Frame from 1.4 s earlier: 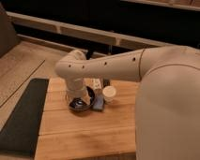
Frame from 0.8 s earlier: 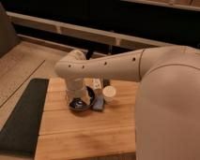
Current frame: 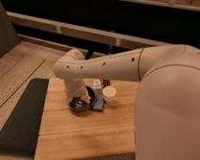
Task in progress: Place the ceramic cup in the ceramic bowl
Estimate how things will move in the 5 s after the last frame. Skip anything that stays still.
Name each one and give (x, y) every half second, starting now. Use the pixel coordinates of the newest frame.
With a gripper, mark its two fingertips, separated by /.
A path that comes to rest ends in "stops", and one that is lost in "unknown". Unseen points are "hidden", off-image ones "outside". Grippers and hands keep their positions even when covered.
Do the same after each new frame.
white ceramic cup: (109, 95) (109, 95) (109, 95) (109, 95) (109, 95) (109, 95) (109, 95) (110, 95) (112, 91) (111, 88) (97, 85)
robot's right gripper: (70, 105)/(89, 103) (67, 92)/(86, 87) (67, 90)/(86, 85) (85, 89)/(104, 88) (93, 87)/(111, 90) (94, 85)/(111, 88) (94, 90)/(110, 92) (98, 93)/(113, 95) (104, 94)/(108, 94) (106, 85)/(108, 85) (95, 78)/(96, 78)

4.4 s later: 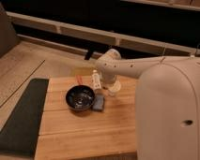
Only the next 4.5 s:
white ceramic cup: (114, 88) (99, 86) (85, 83) (81, 84) (85, 87) (84, 91) (86, 92) (84, 93) (82, 94) (81, 95)
robot's right gripper: (107, 88)/(108, 88) (98, 79)/(99, 79) (80, 79)/(82, 79) (69, 88)/(71, 88) (77, 88)/(79, 88) (77, 91)/(78, 91) (79, 93)/(80, 92) (74, 95)/(79, 93) (69, 97)/(84, 92) (69, 94)/(84, 89)

